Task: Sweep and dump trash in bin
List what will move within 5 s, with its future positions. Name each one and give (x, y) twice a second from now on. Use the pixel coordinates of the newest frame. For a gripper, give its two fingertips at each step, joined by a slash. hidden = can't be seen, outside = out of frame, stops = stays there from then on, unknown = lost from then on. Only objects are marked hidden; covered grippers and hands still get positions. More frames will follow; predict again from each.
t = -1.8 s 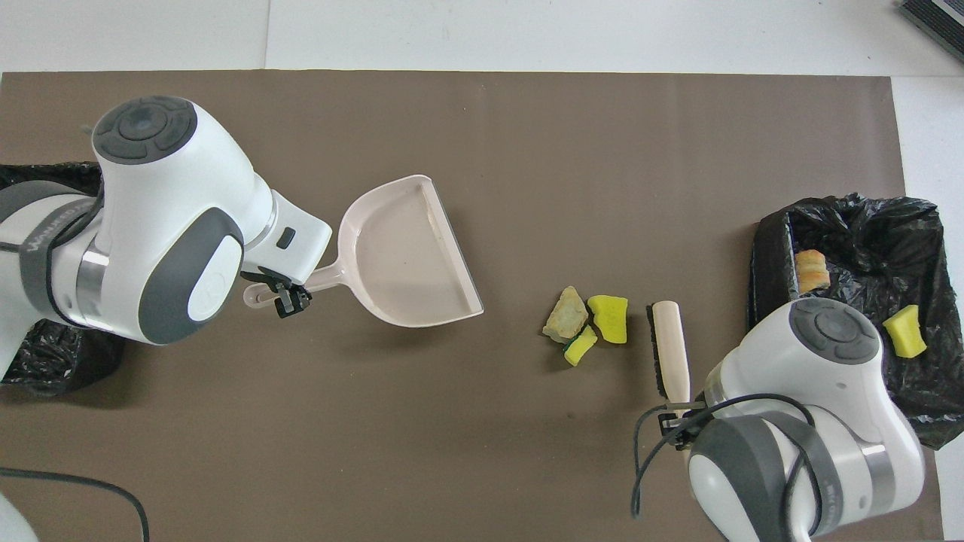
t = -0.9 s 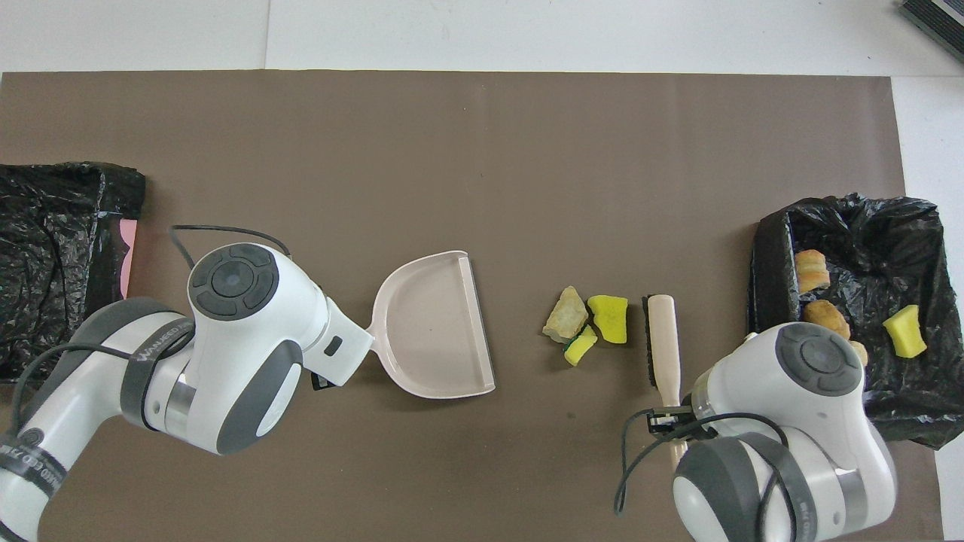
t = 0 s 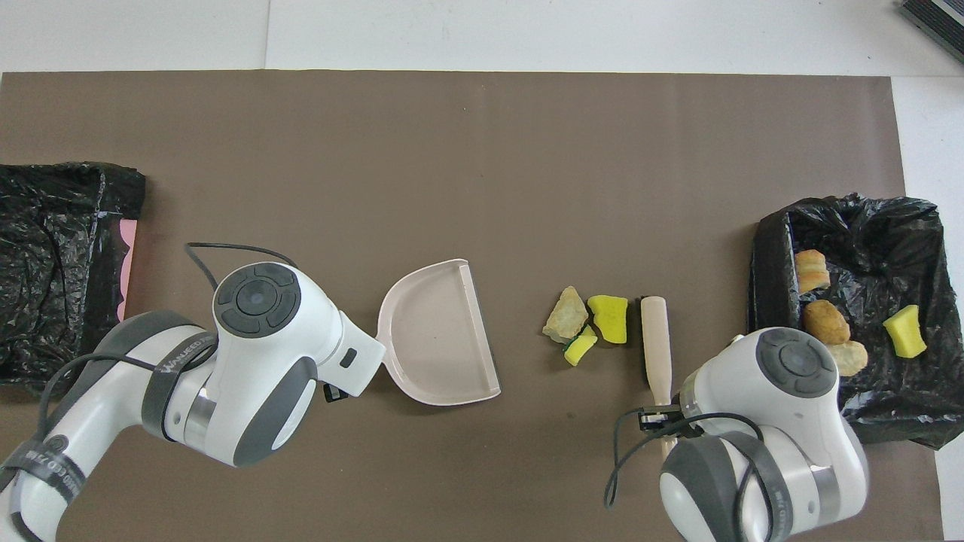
beige dustpan: (428, 333) (428, 331) (428, 331) (428, 331) (423, 323) (416, 308) (359, 261) (230, 204) (85, 176) (24, 214) (7, 282)
beige hand brush: (660, 373) (632, 372) (562, 362) (494, 354) (497, 354) (525, 345) (531, 360) (482, 399) (438, 427) (429, 432) (425, 438)
tan irregular scrap: (565, 315) (562, 313) (510, 315) (444, 303) (427, 305) (406, 296) (346, 250) (215, 196) (61, 171) hidden hidden
larger yellow sponge piece: (608, 318) (600, 314) (539, 304) (473, 292) (457, 294) (438, 281) (375, 226) (241, 161) (77, 127) hidden hidden
small yellow-green sponge piece: (580, 346) (580, 346) (536, 339) (468, 336) (454, 337) (438, 323) (384, 271) (260, 208) (105, 173) (22, 213) hidden
robot's left gripper: (343, 367)/(339, 348) (344, 366)/(339, 347) (344, 366)/(340, 347) (344, 366)/(340, 348) (344, 366)/(338, 348) (343, 363)/(334, 346) (290, 328)/(278, 314) (176, 294)/(159, 282) (29, 280)/(9, 274) outside outside
robot's right gripper: (673, 429)/(657, 429) (644, 427)/(629, 427) (571, 417)/(556, 416) (502, 410)/(486, 410) (486, 420)/(471, 419) (535, 403)/(519, 402) (552, 419)/(534, 419) (496, 457)/(479, 457) (445, 475)/(429, 476) (438, 475)/(423, 475) (438, 494)/(422, 495)

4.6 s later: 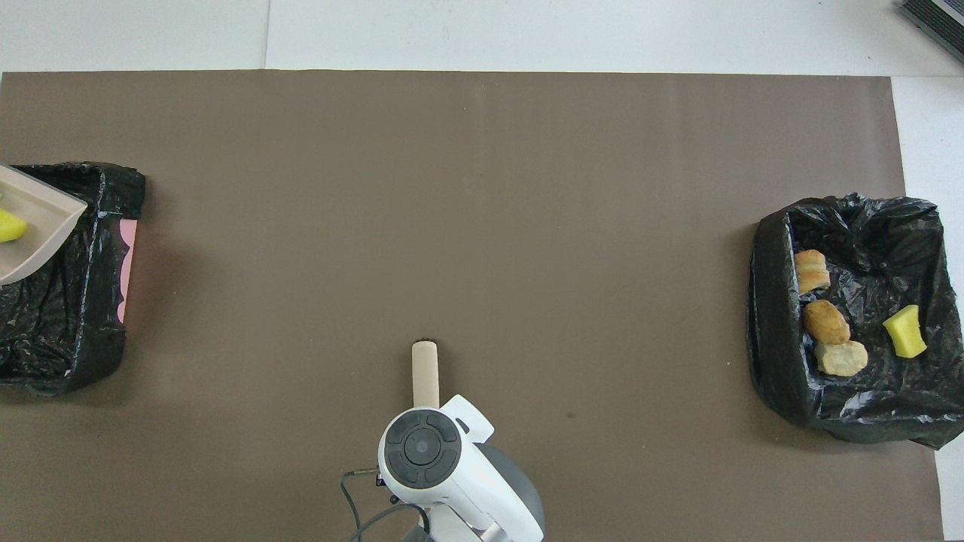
beige dustpan: (12, 226) (6, 296) (11, 312) hidden (6, 263) (42, 200) (166, 180) (310, 198) (426, 215) (458, 224) (458, 222)
tan irregular scrap: hidden hidden hidden (17, 291) (11, 308) (8, 311) (8, 310) hidden (8, 310) stops
small yellow-green sponge piece: (5, 226) hidden (16, 304) (55, 300) (36, 328) (30, 336) (30, 336) hidden (30, 336) stops
robot's left gripper: outside outside outside outside outside outside (108, 276)/(87, 265) (281, 294)/(259, 289) (438, 304)/(418, 303) (460, 305)/(441, 305) (461, 301)/(443, 300)
robot's right gripper: (437, 478)/(422, 478) (442, 494)/(418, 496) (462, 473)/(401, 475) (510, 415)/(445, 413) (561, 359)/(495, 352) (638, 306)/(572, 304) (740, 262)/(671, 271) (840, 238)/(766, 253) (901, 243)/(824, 254) (924, 255)/(845, 262) (922, 255)/(844, 262)

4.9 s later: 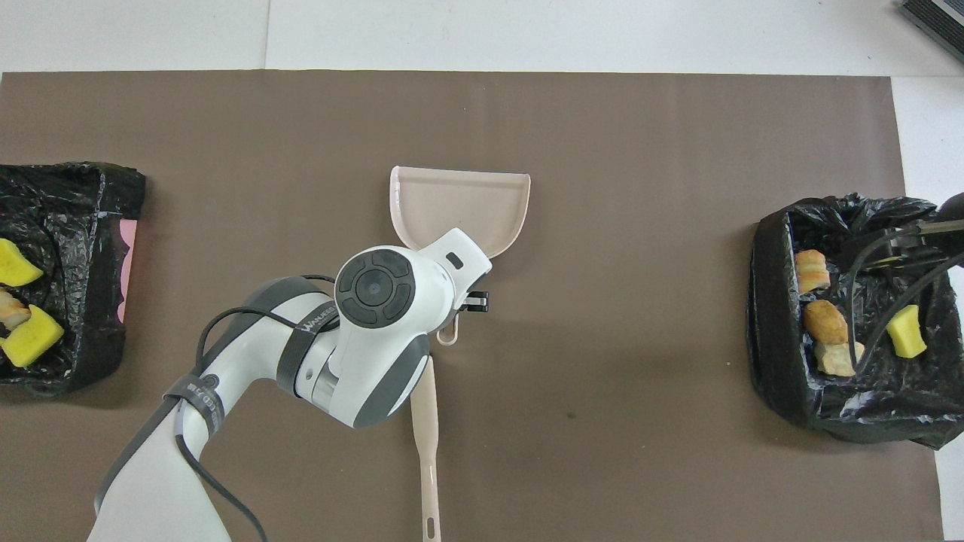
robot's left gripper: (461, 300)/(443, 300) (462, 303)/(444, 303) (469, 294)/(419, 294) (396, 282)/(338, 285) (298, 283)/(238, 282) (186, 270)/(120, 272) (108, 237)/(26, 240) (77, 245)/outside (87, 248)/outside stops
robot's right gripper: (923, 255)/(844, 262) (908, 253)/(830, 262) (890, 252)/(811, 262) (899, 250)/(818, 259) (922, 255)/(837, 263) (931, 258)/(846, 265) (928, 261)/(844, 268) (930, 262)/(846, 268) (931, 263)/(847, 269) stops

